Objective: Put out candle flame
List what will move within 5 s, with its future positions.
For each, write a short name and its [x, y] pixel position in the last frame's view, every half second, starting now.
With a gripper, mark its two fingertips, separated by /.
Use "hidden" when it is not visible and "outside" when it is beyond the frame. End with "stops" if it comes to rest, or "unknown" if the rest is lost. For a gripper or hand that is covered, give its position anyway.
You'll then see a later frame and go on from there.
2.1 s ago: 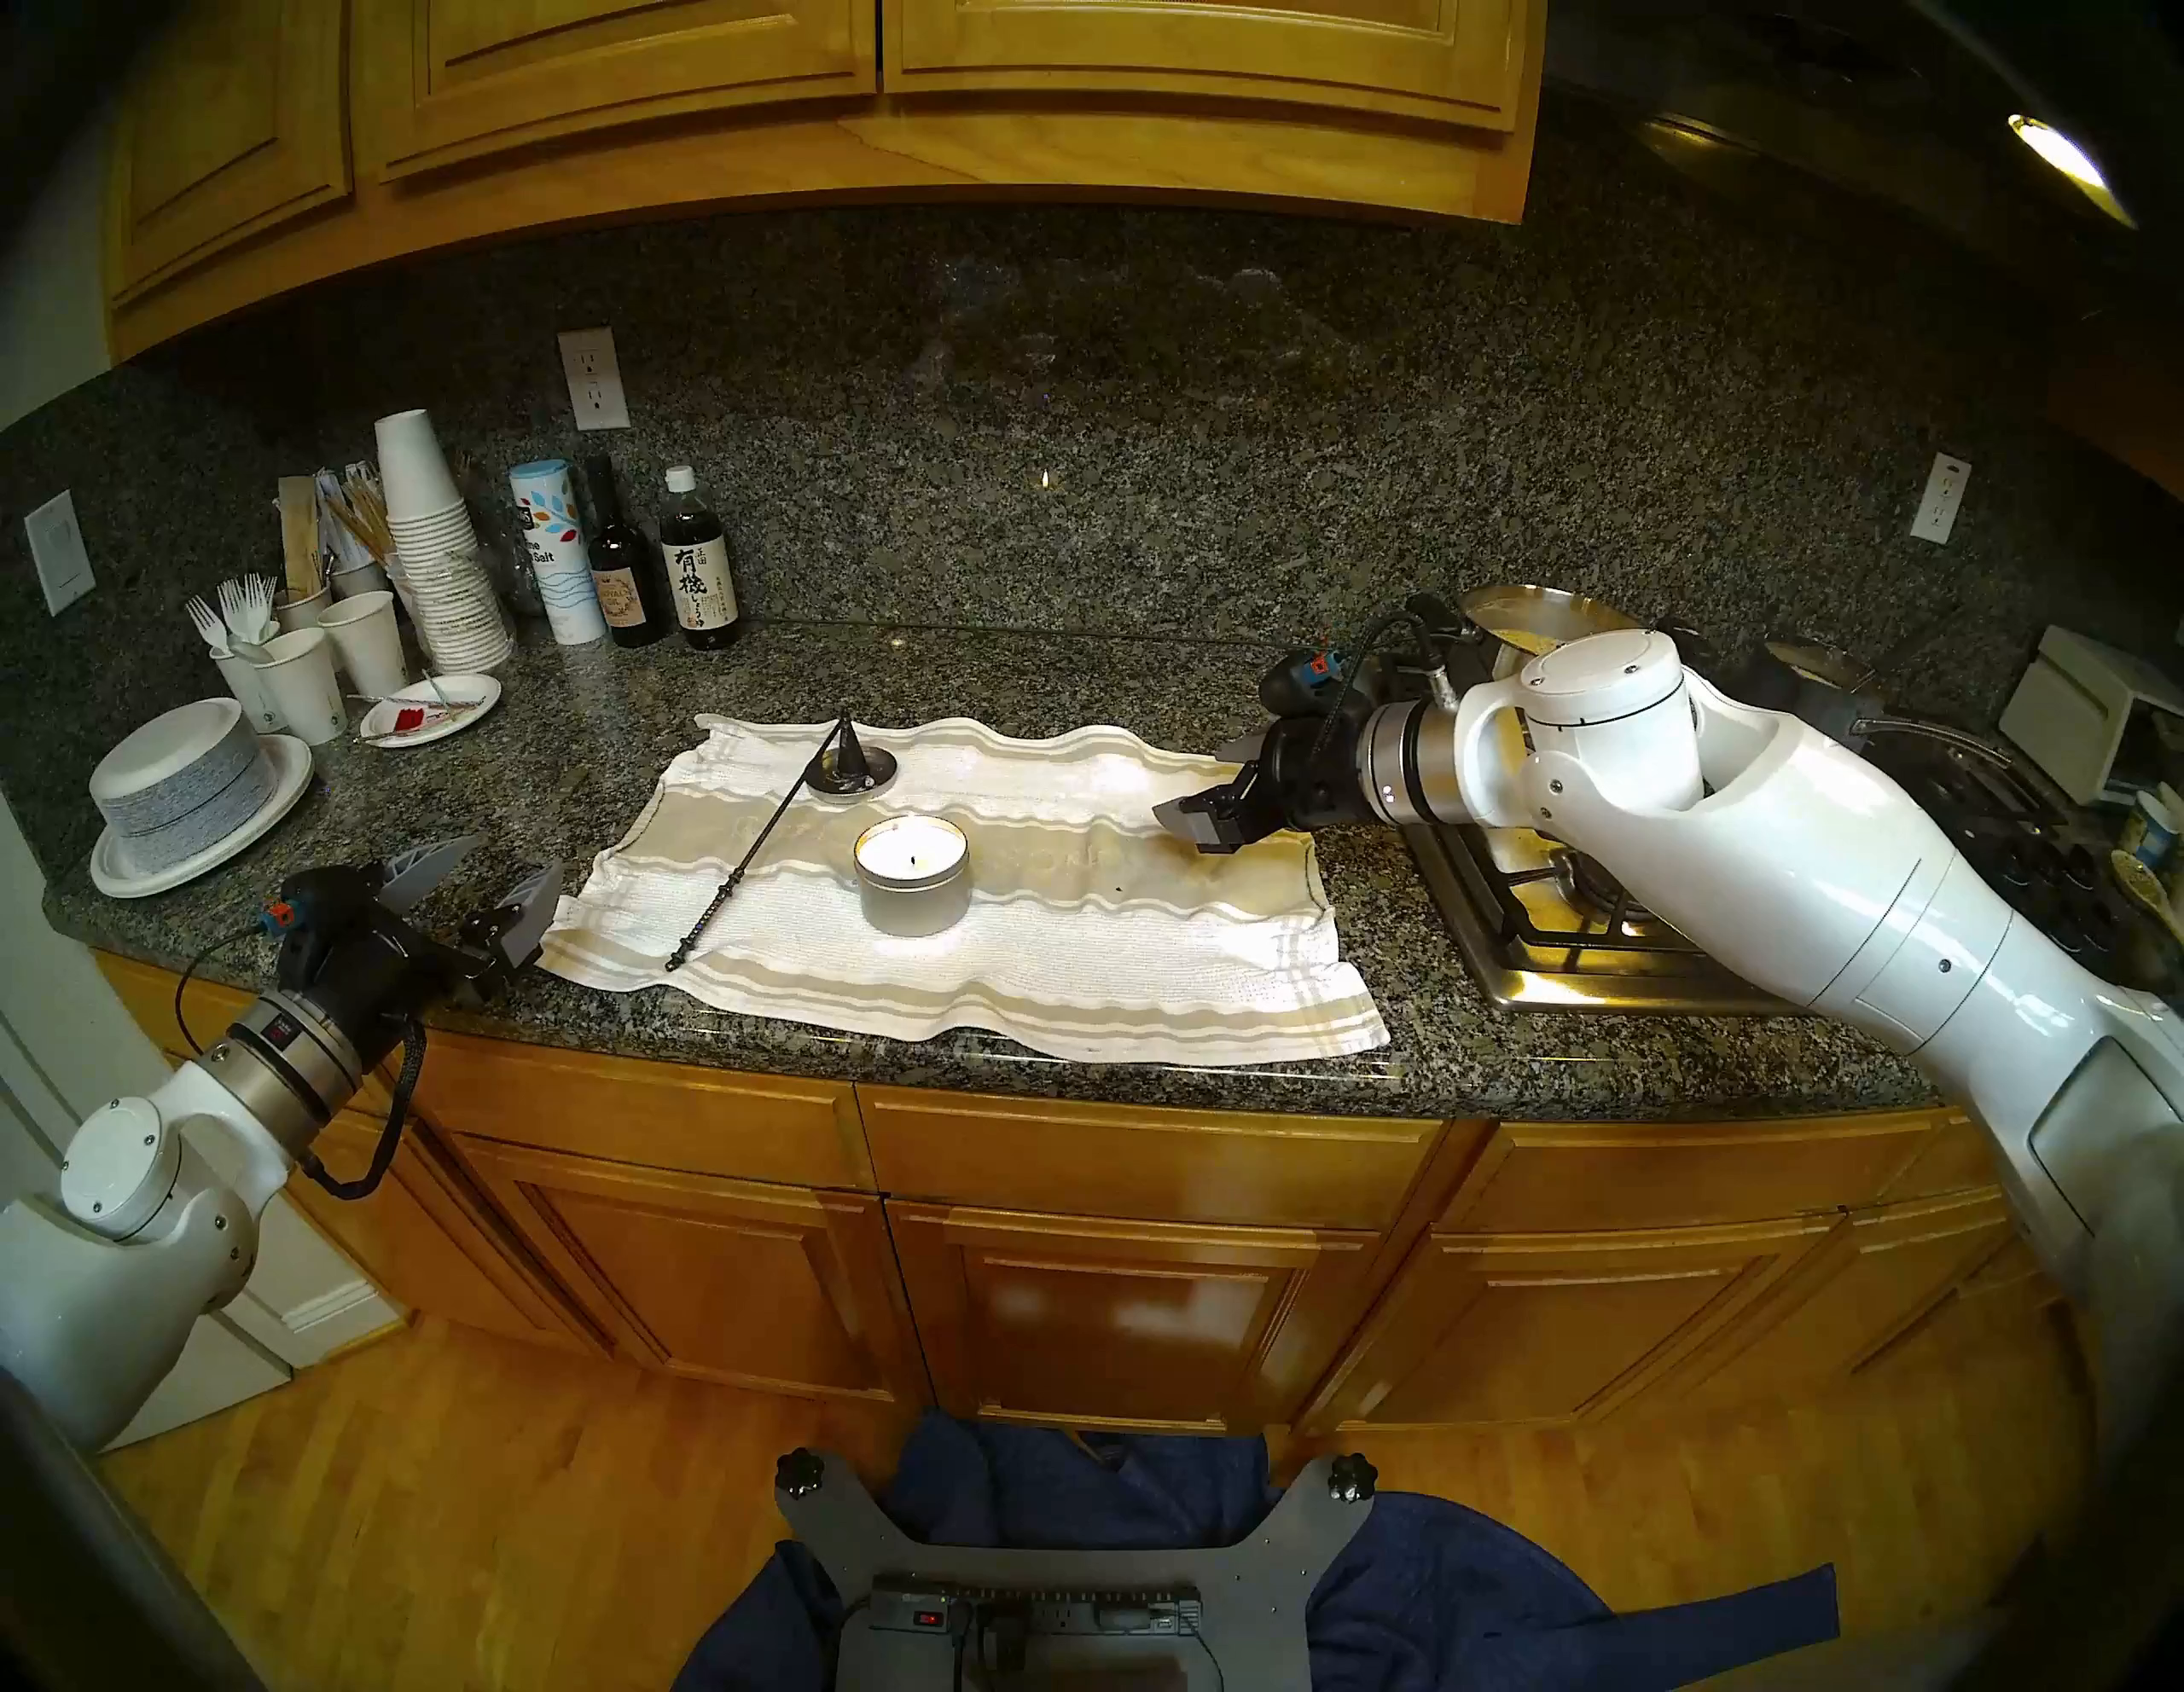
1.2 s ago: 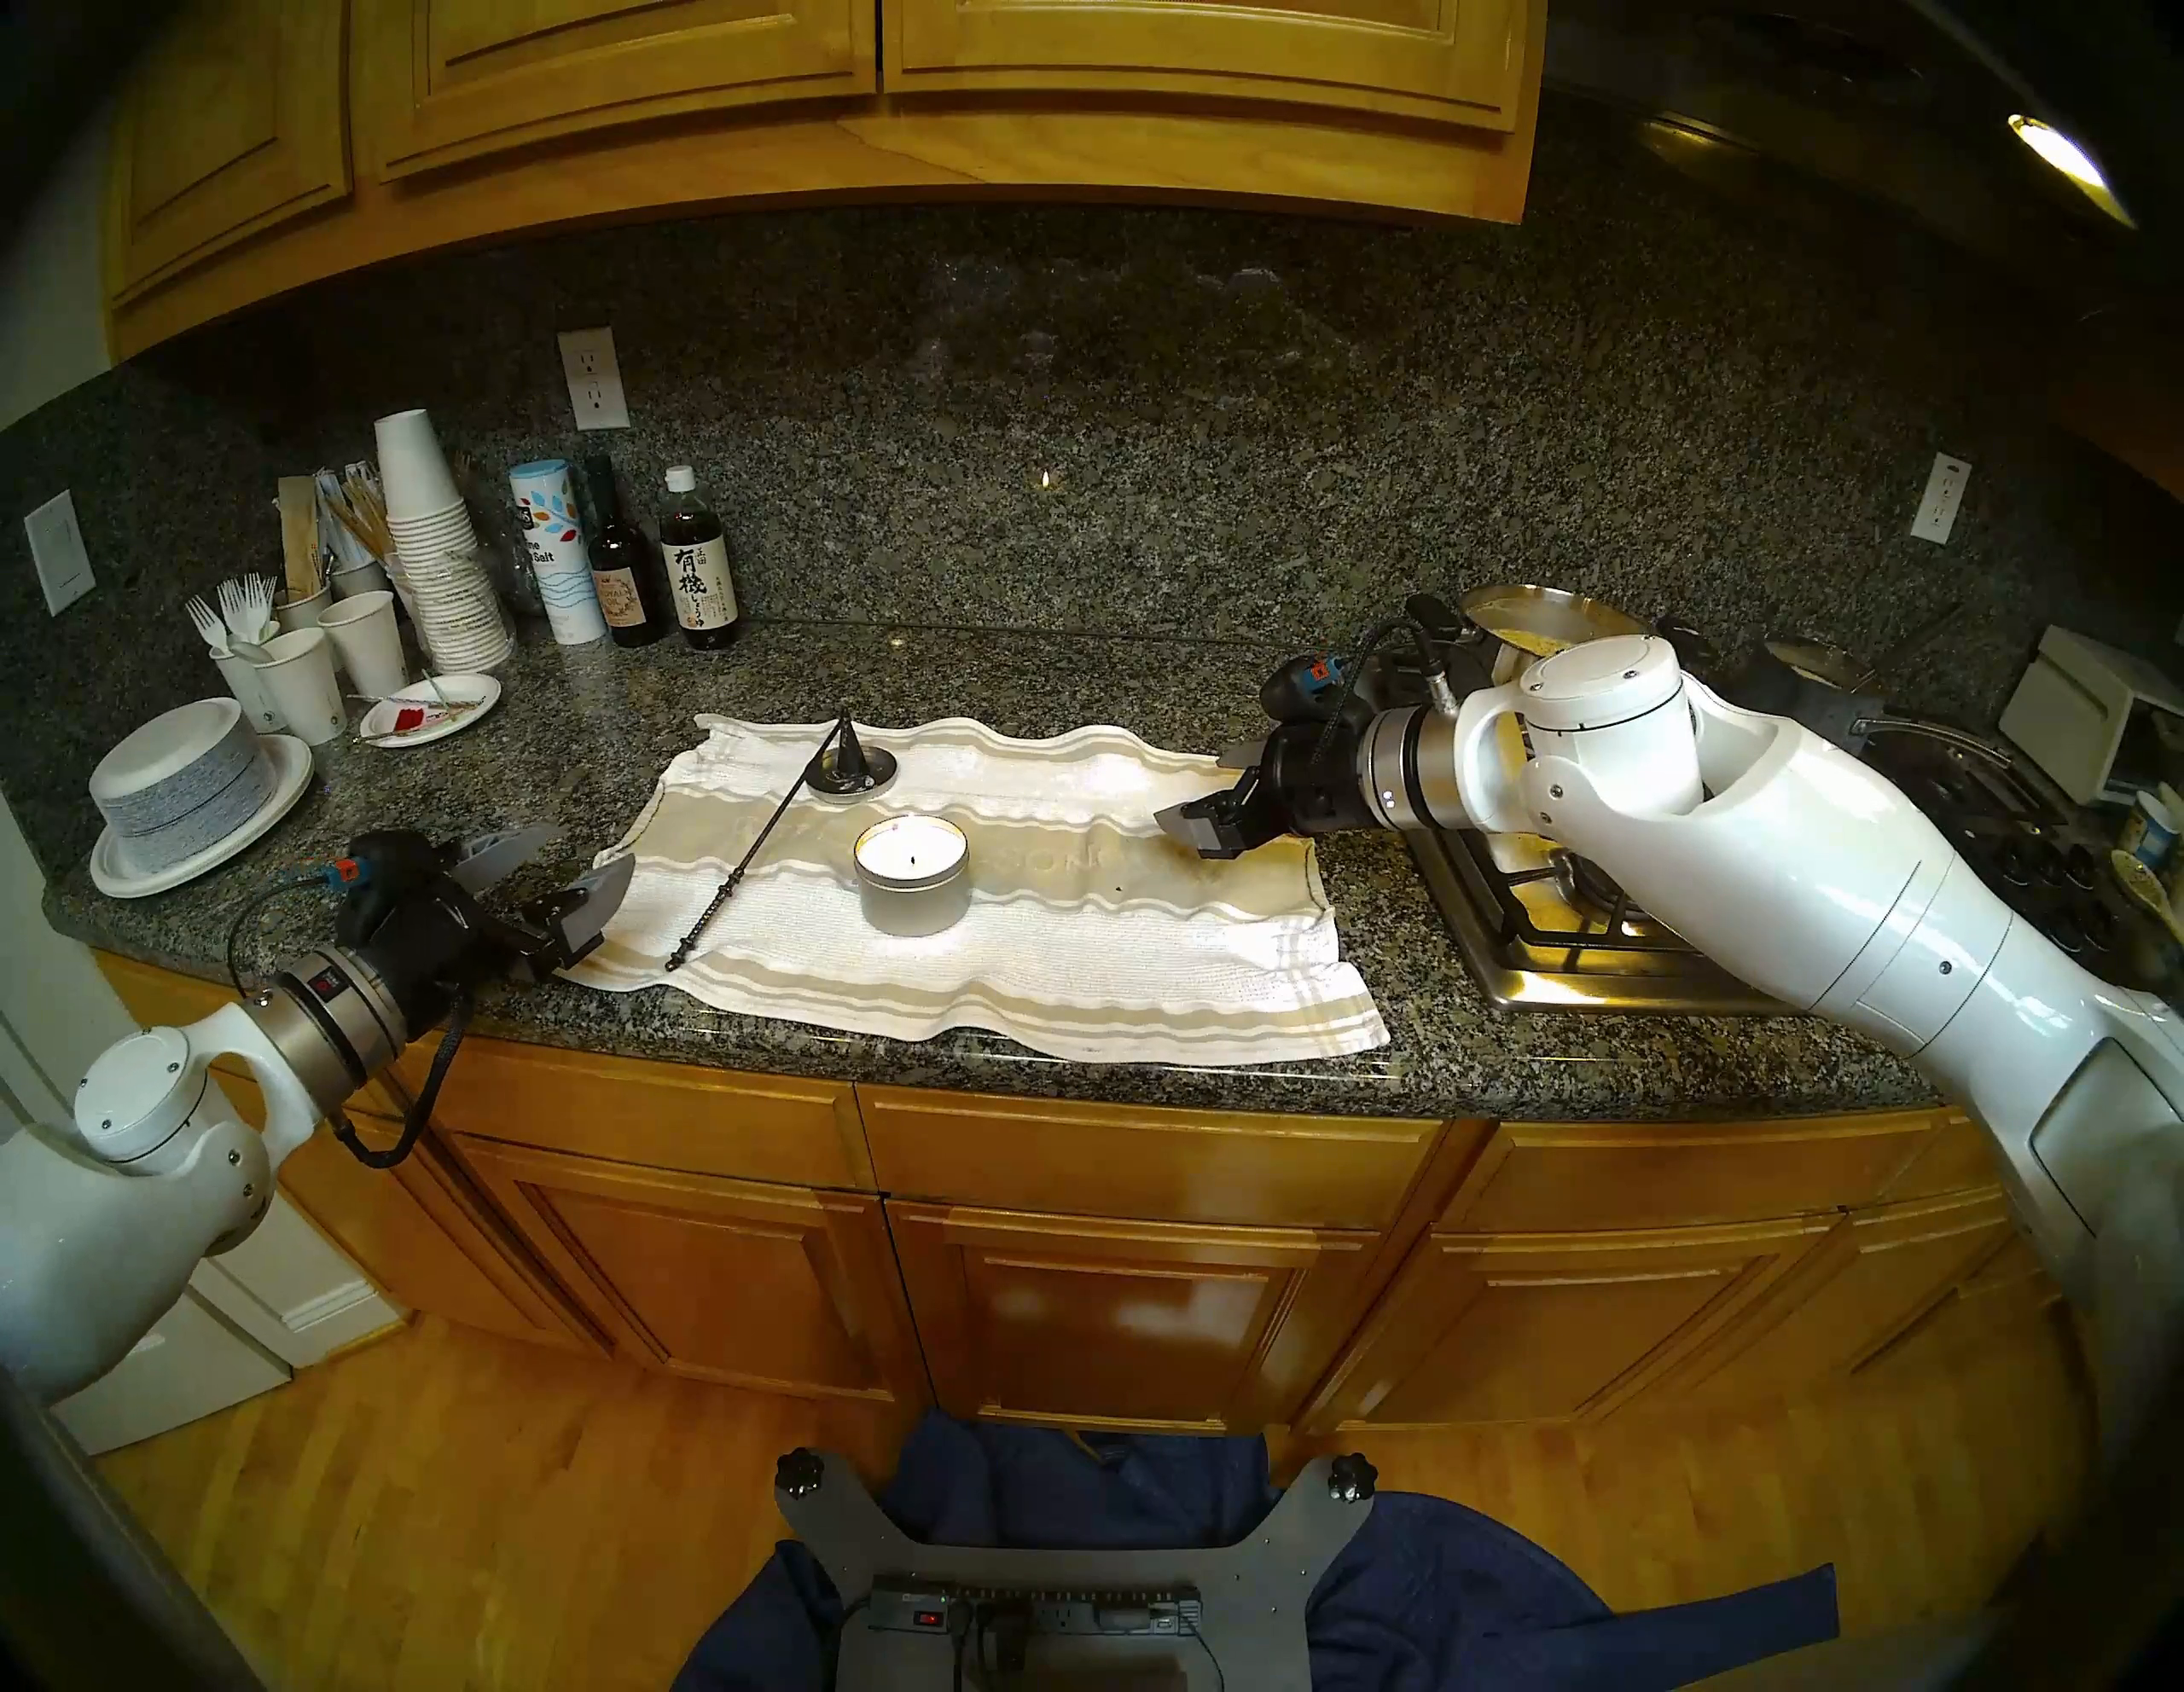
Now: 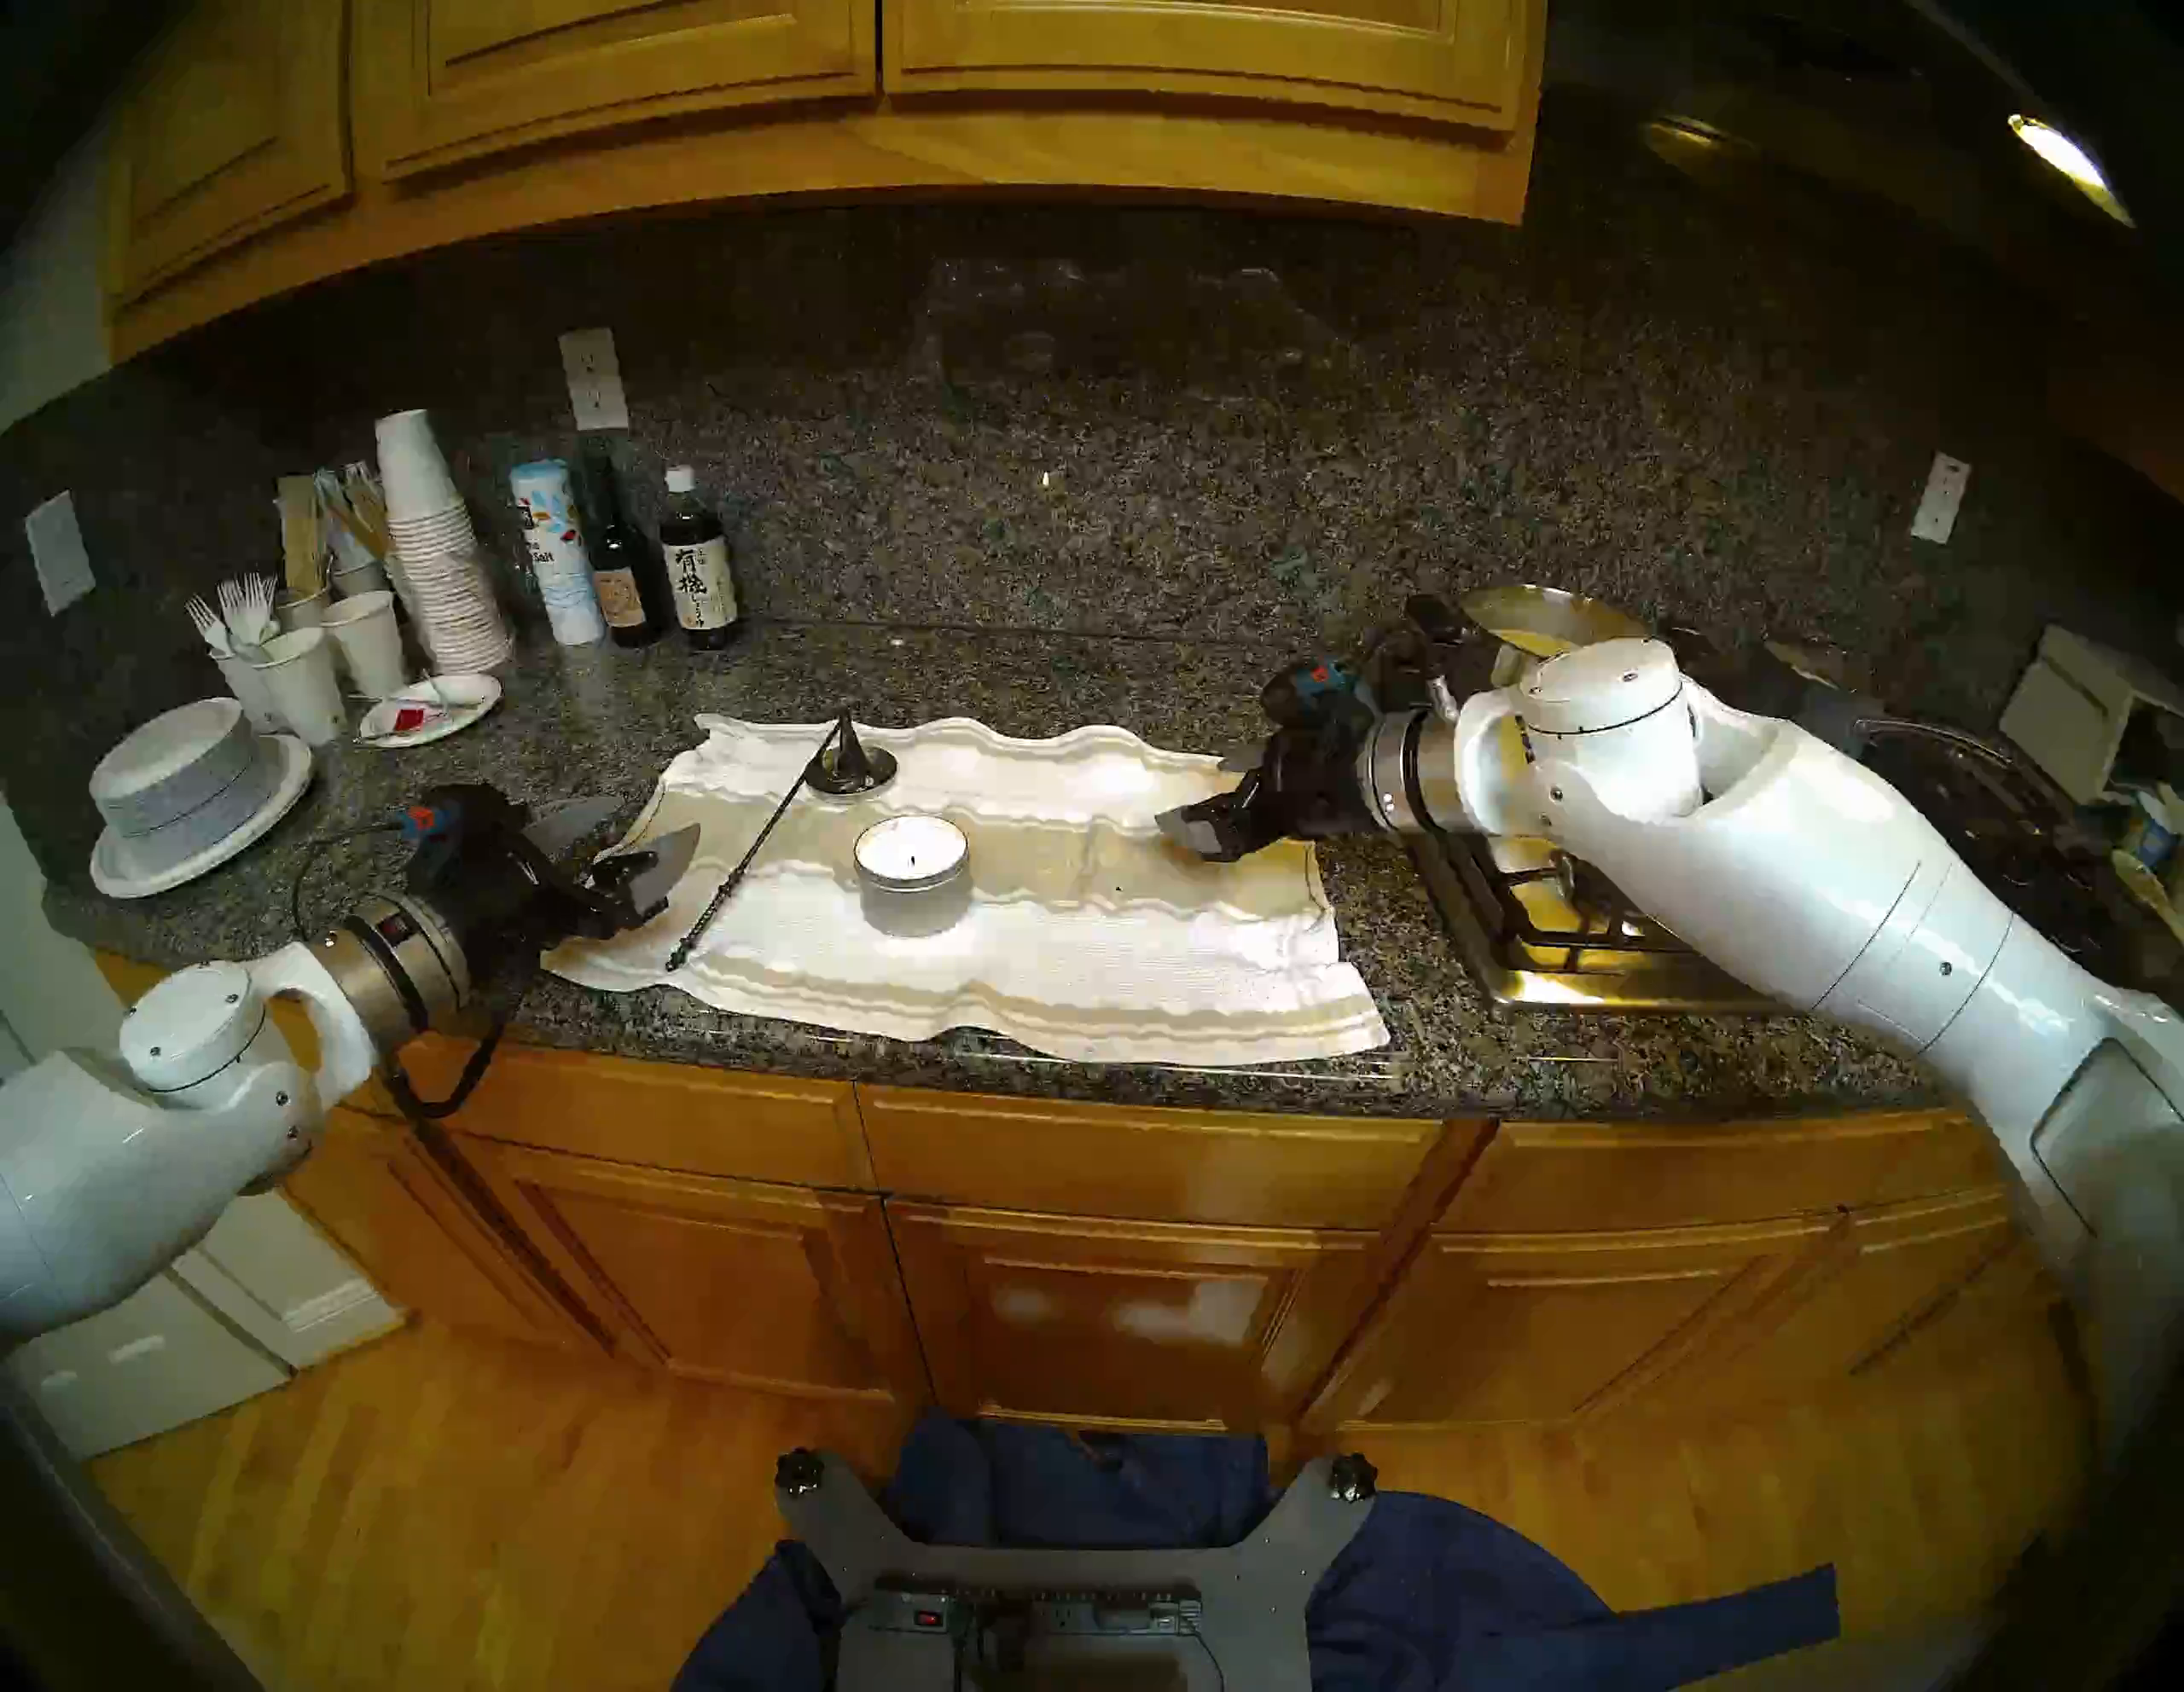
black long-handled candle snuffer: [771, 829] [771, 829] [771, 829] [771, 829] [771, 829] [783, 803] [789, 796] stops
robot's left gripper: [577, 820]/[654, 850] [622, 830]/[698, 860] [649, 851]/[716, 876] [661, 858]/[714, 879] [677, 861]/[727, 879] [713, 840]/[745, 853] [746, 822]/[776, 836] [687, 783]/[743, 817] [691, 779]/[744, 809] [703, 808]/[745, 828] [736, 811]/[770, 828]

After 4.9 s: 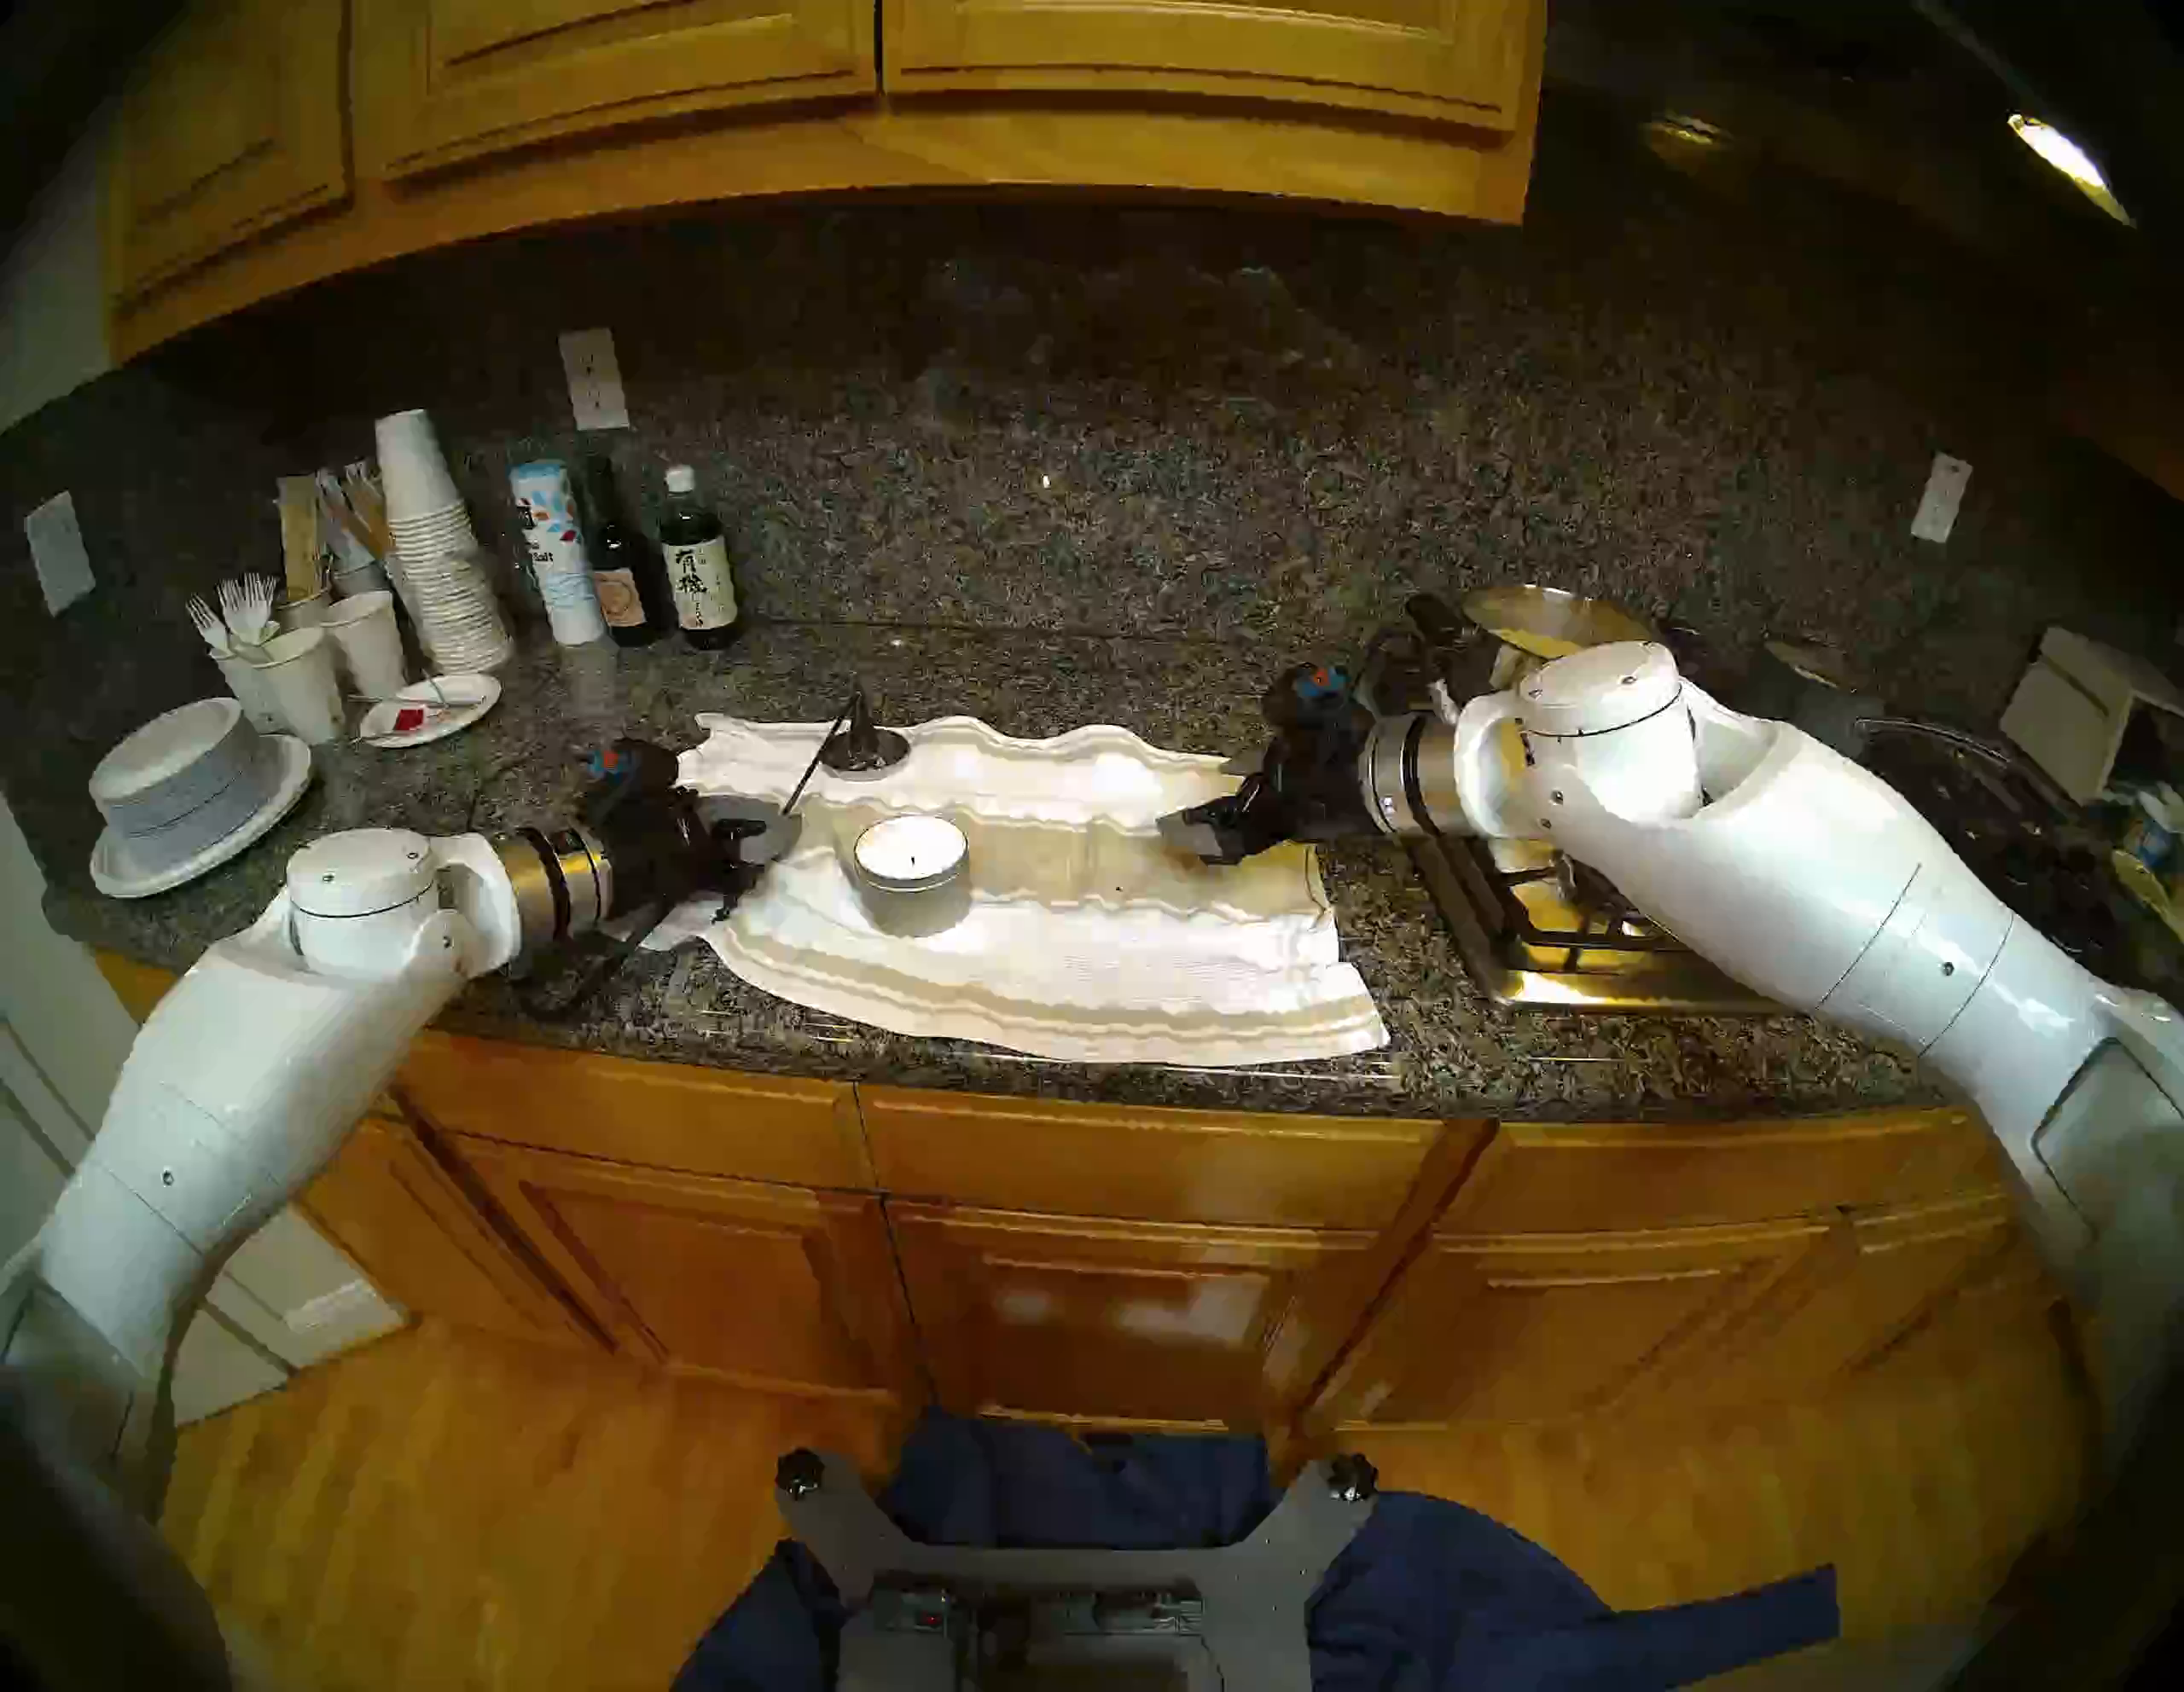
black long-handled candle snuffer: [798, 791] [798, 791] [798, 789] [798, 785] [758, 727] [747, 740] [749, 778] [757, 812] [773, 829] [788, 846] [798, 861]
robot's left gripper: [732, 809]/[766, 826] [741, 823]/[771, 839] [735, 815]/[756, 827] [730, 819]/[732, 820] [664, 782]/[666, 784] [621, 812]/[623, 814] [586, 853]/[587, 856] [595, 908]/[596, 911] [622, 916]/[623, 918] [633, 919]/[635, 922] [644, 937]/[645, 940]

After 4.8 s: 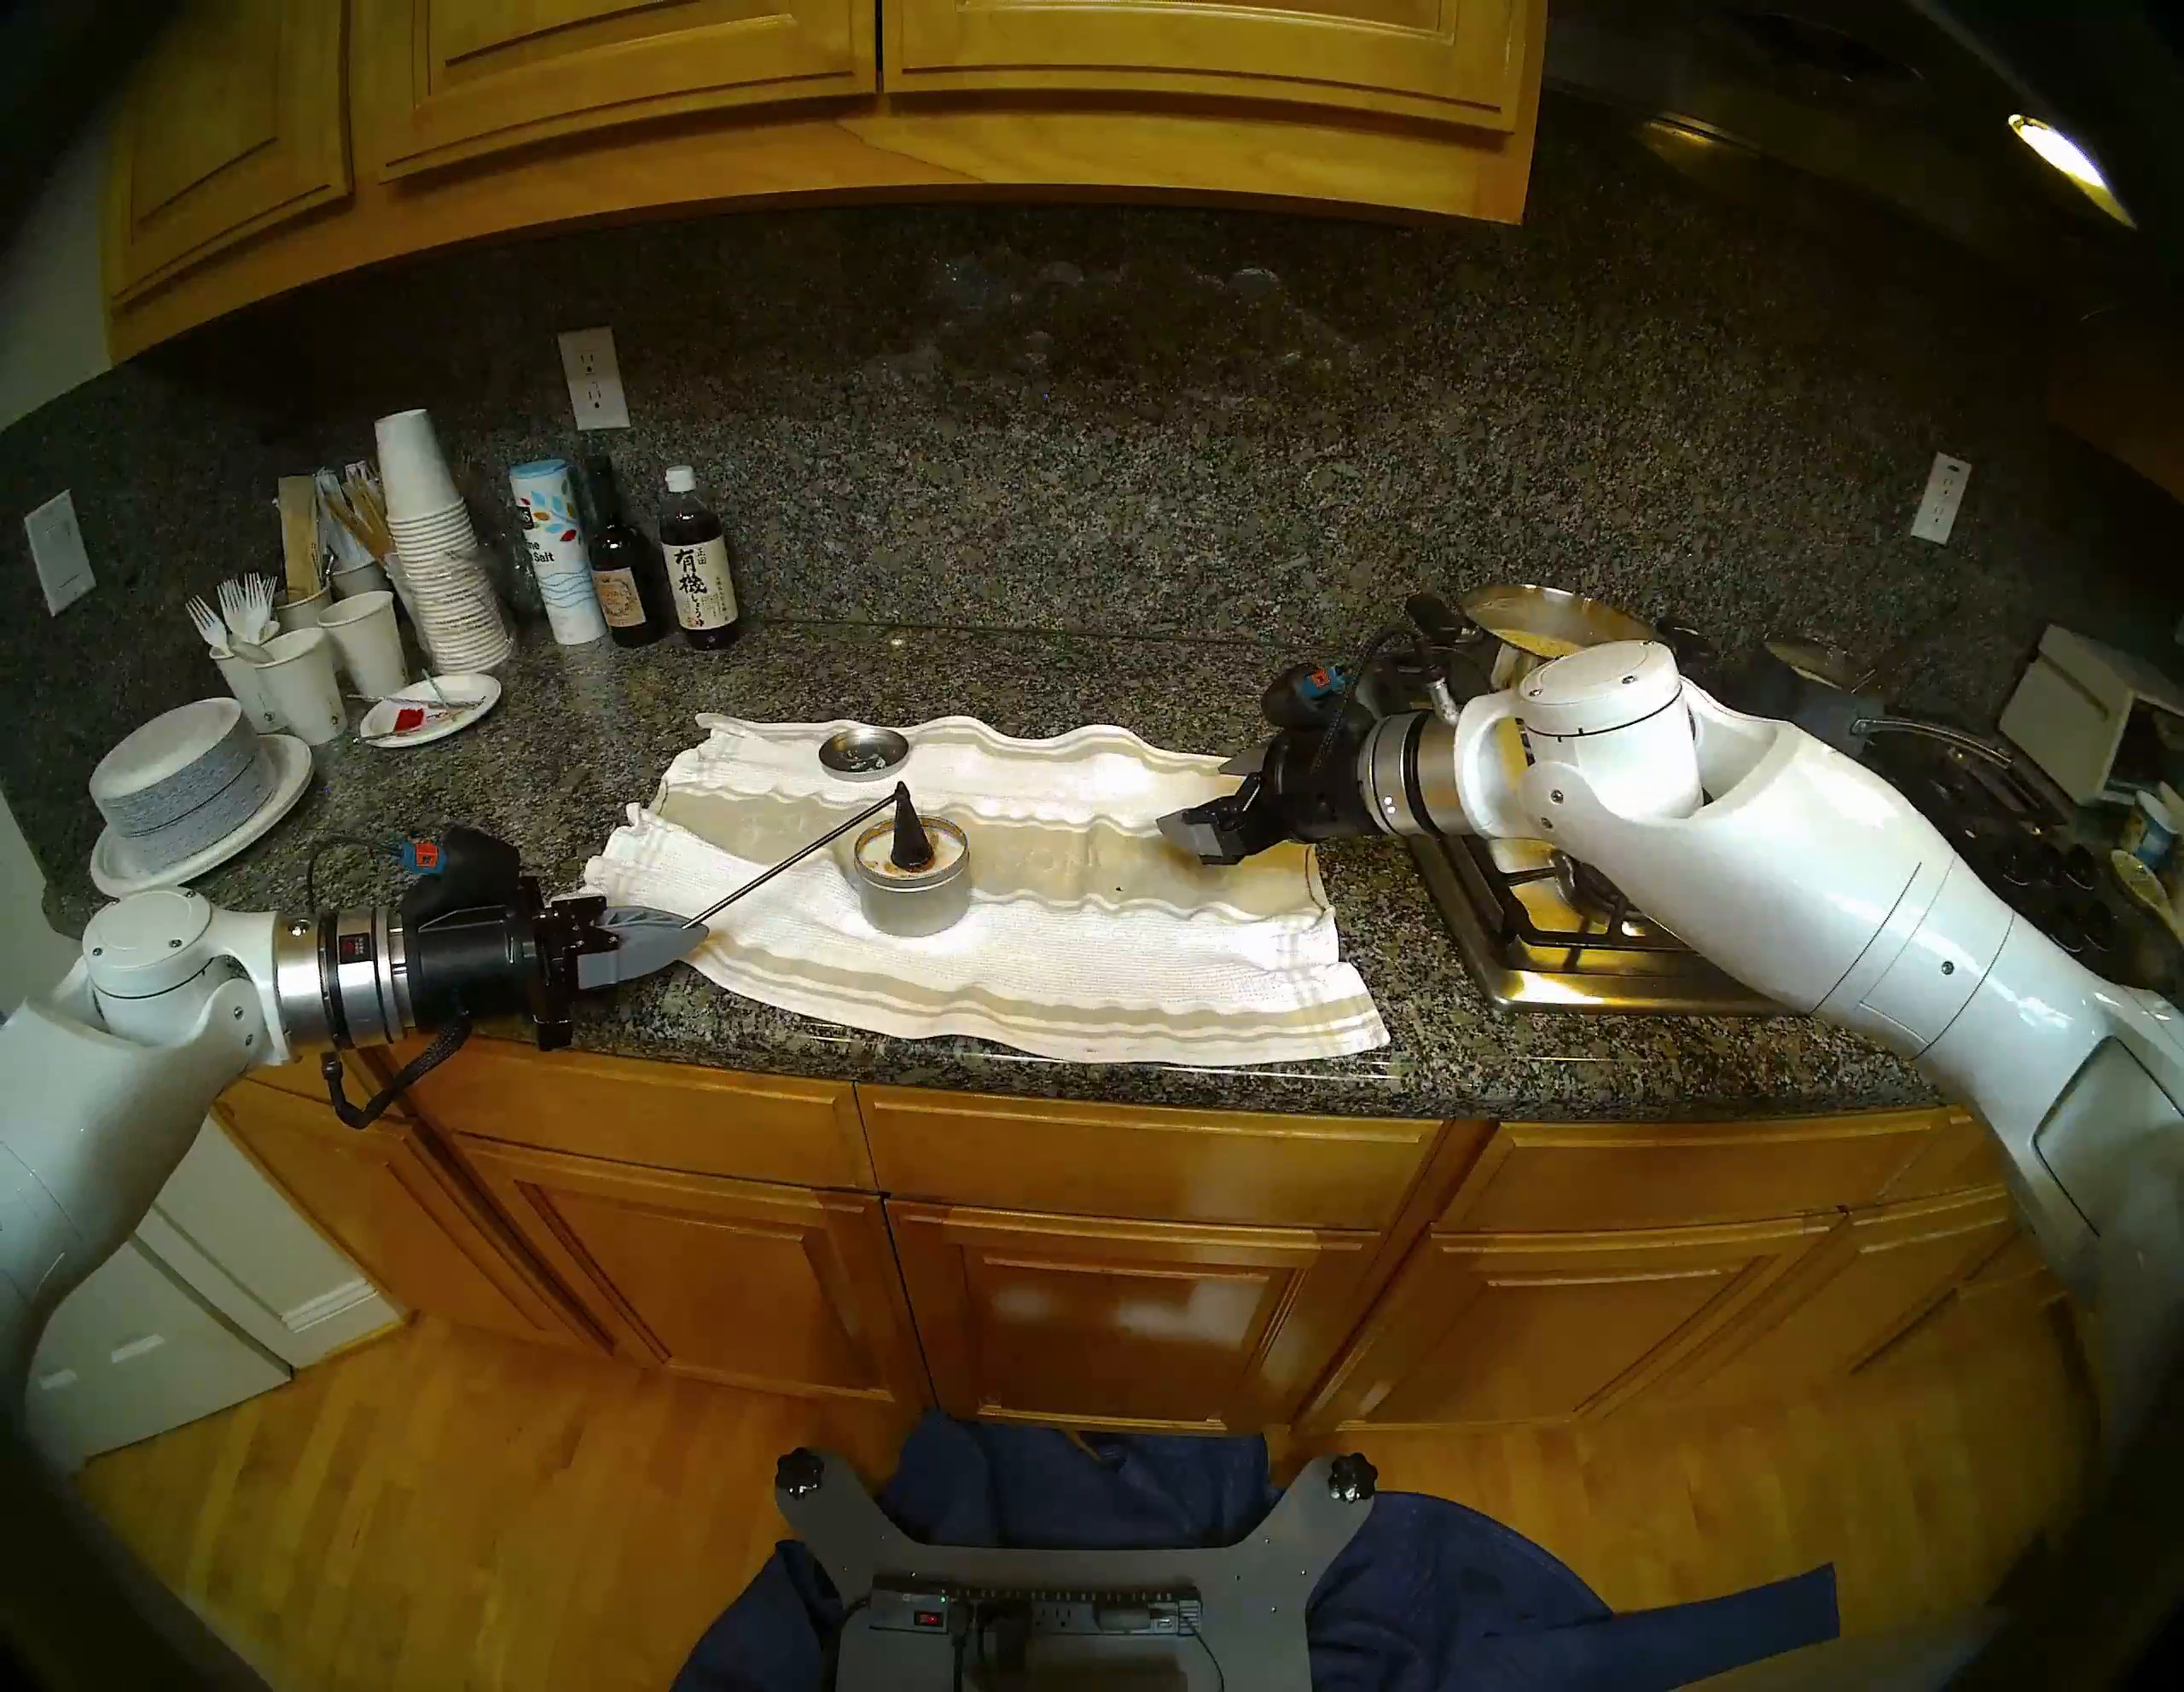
black long-handled candle snuffer: [798, 860] [798, 863] [798, 863] [800, 860] [801, 856] [802, 853] [776, 797] [764, 757] stops
robot's left gripper: [641, 932]/[642, 935] [645, 935]/[646, 938] [644, 935]/[645, 938] [645, 933]/[646, 936] [646, 931]/[648, 934] [644, 924]/[646, 926] [626, 873]/[627, 876] [623, 832]/[625, 834] [658, 824]/[660, 826] stops

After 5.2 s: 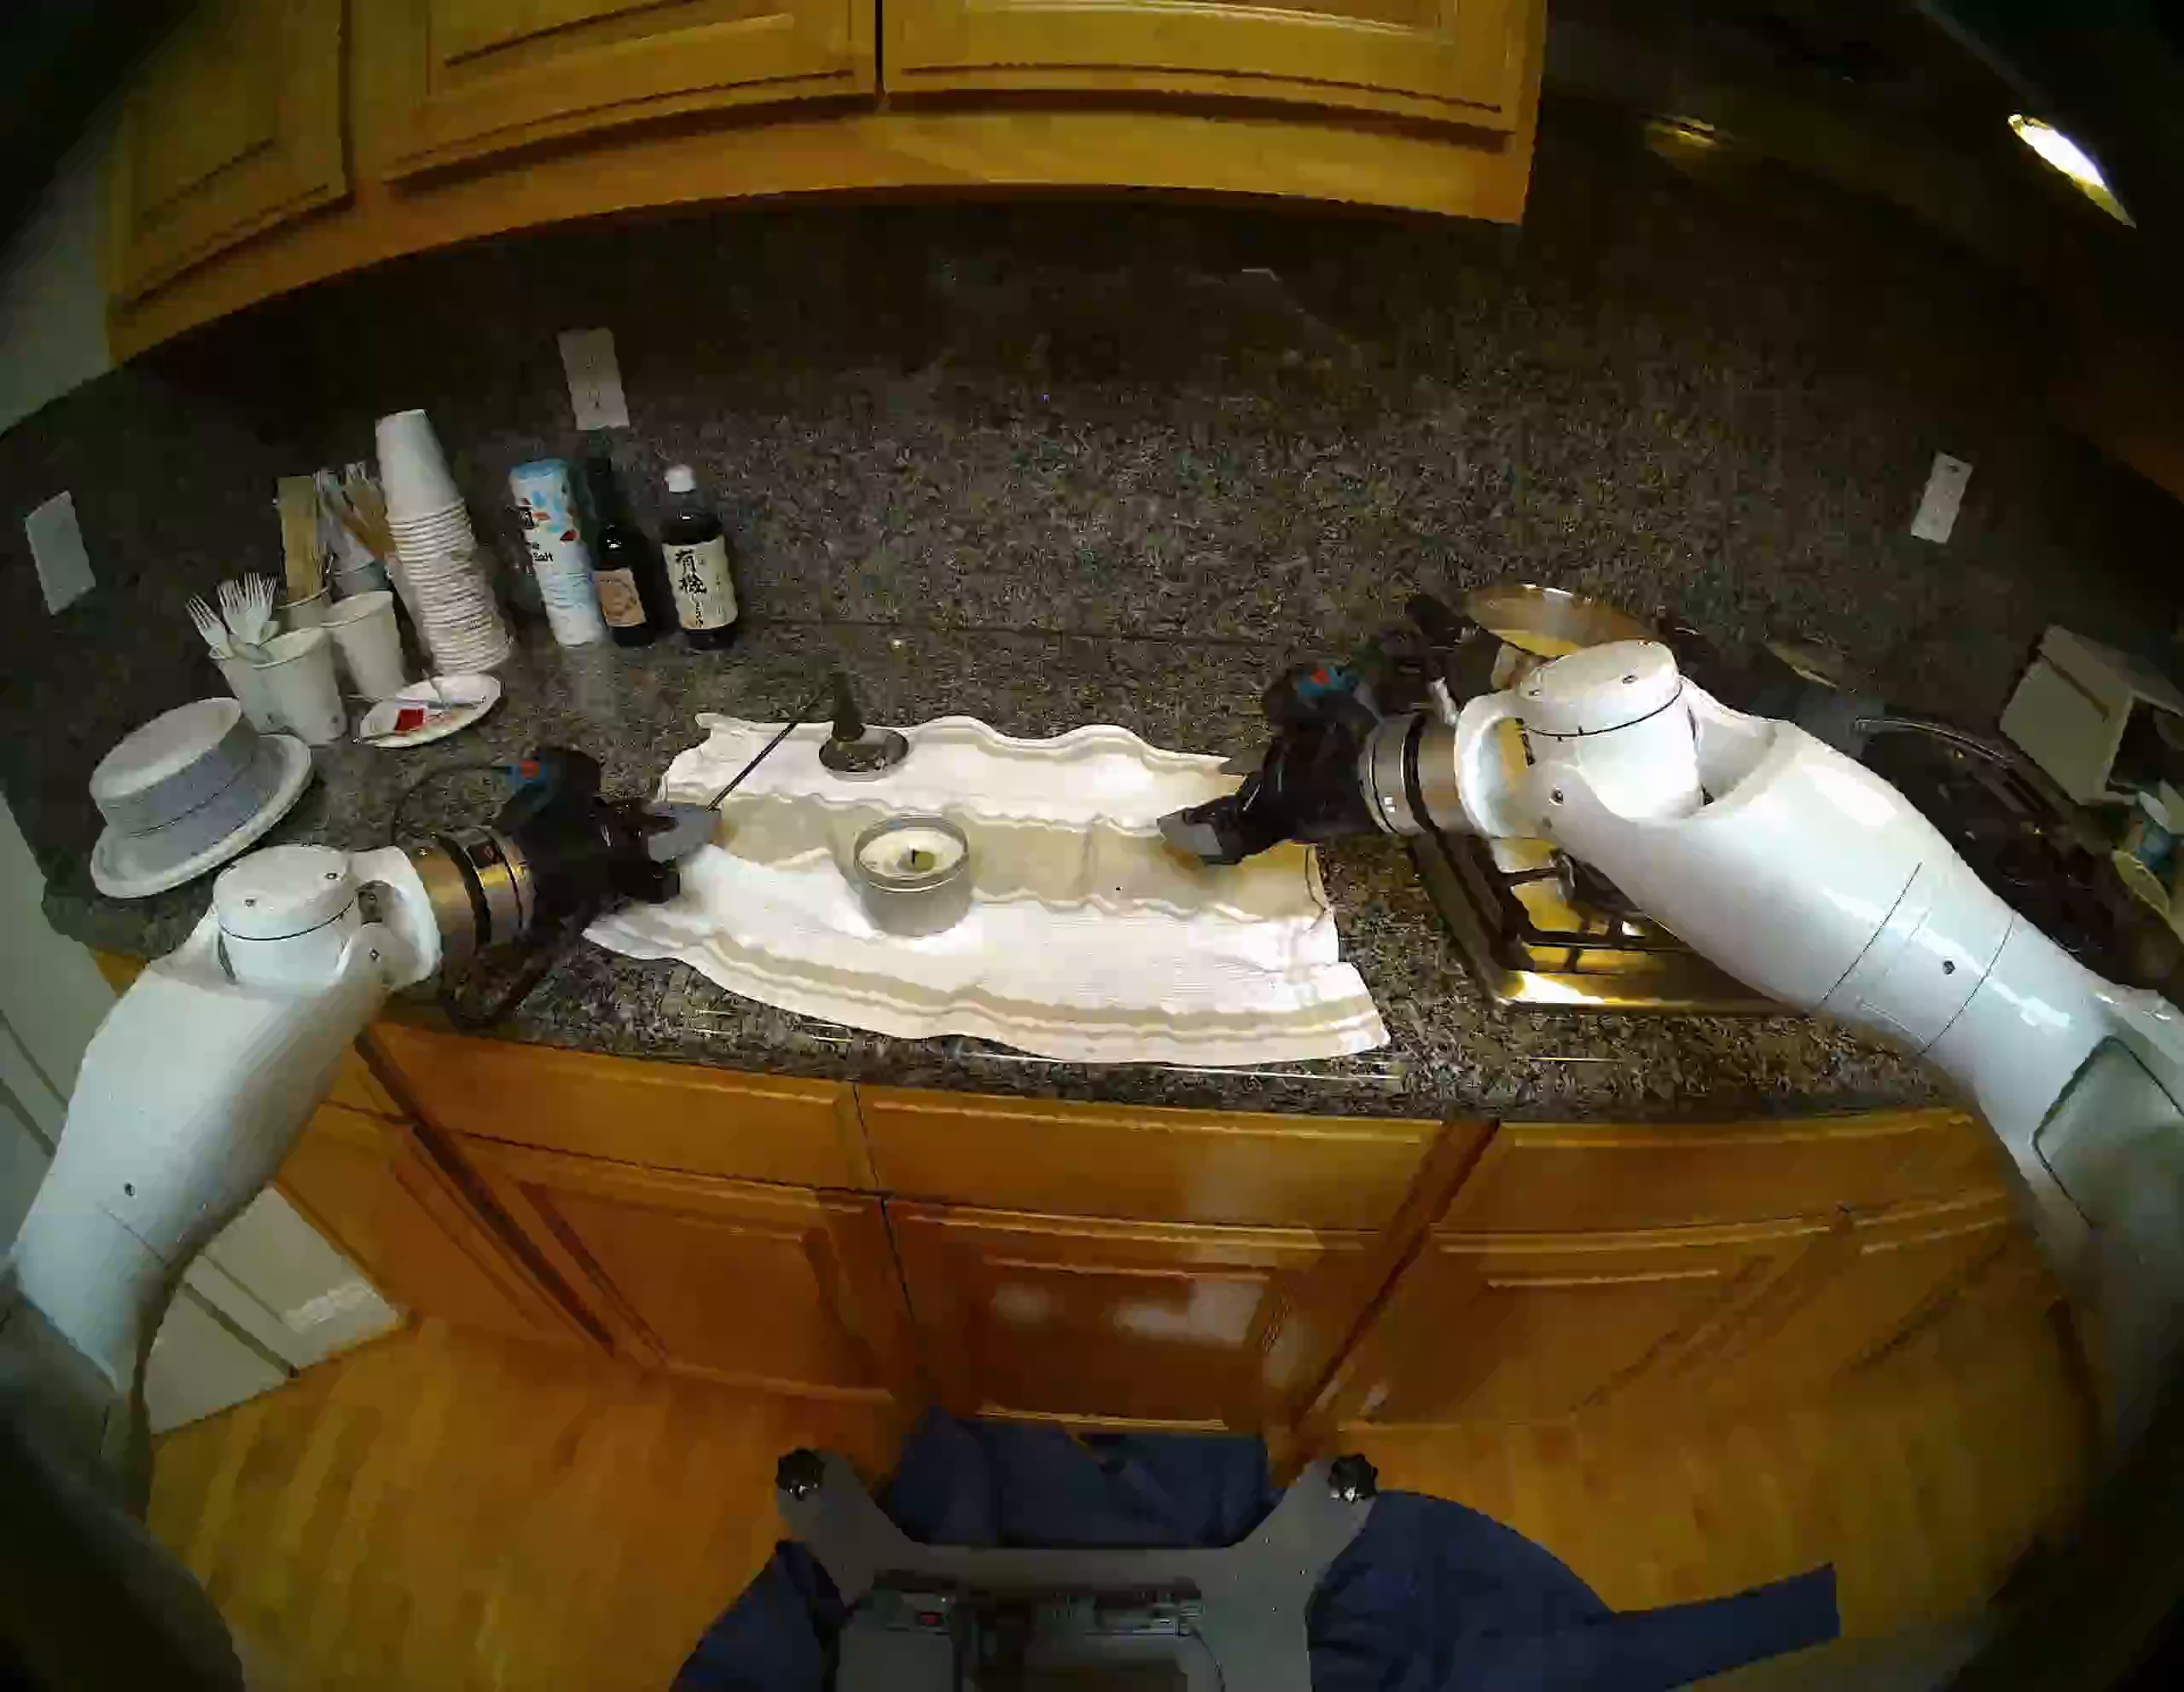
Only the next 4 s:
black long-handled candle snuffer: [764, 754] [777, 763] [775, 778] [774, 779] [768, 787] [754, 798] stops
robot's left gripper: [676, 819]/[678, 820] [689, 824]/[691, 825] [691, 827]/[693, 829] [685, 824]/[696, 832] [660, 783]/[695, 808] [588, 689]/[654, 729] [532, 674]/[606, 708] stops

